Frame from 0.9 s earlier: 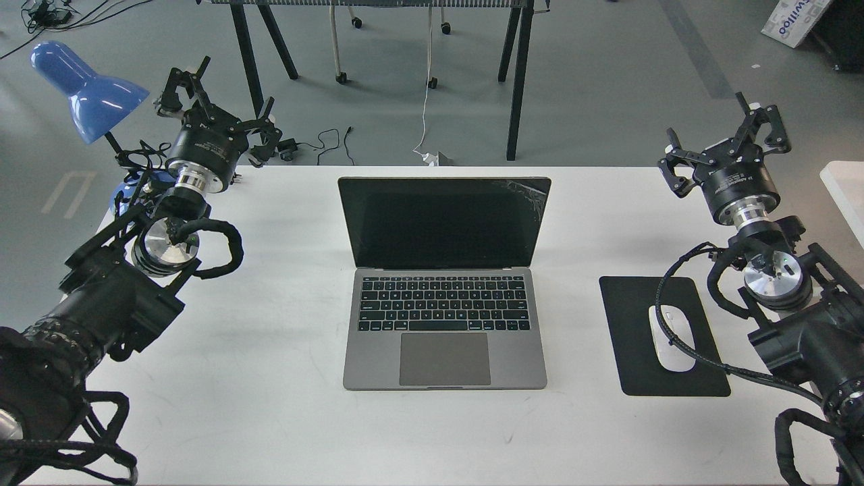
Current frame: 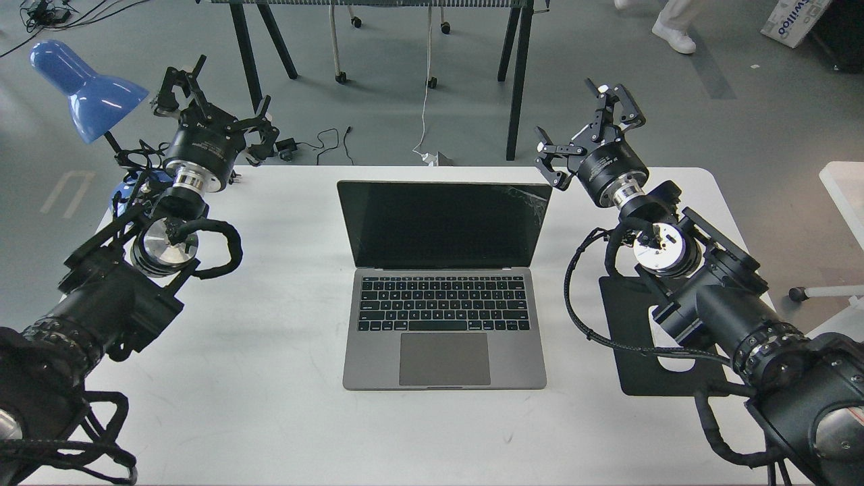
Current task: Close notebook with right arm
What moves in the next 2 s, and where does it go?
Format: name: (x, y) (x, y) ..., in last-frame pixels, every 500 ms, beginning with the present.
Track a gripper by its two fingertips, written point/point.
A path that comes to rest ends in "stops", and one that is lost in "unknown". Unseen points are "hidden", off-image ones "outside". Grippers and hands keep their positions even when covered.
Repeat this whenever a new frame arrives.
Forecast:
grey laptop: (444, 285) (444, 302) (443, 320) (444, 328) (444, 328)
robot's right gripper: (588, 83)/(541, 127) (551, 130)/(516, 181) (514, 233)/(497, 287) (514, 274)/(507, 325) (511, 271)/(504, 321)

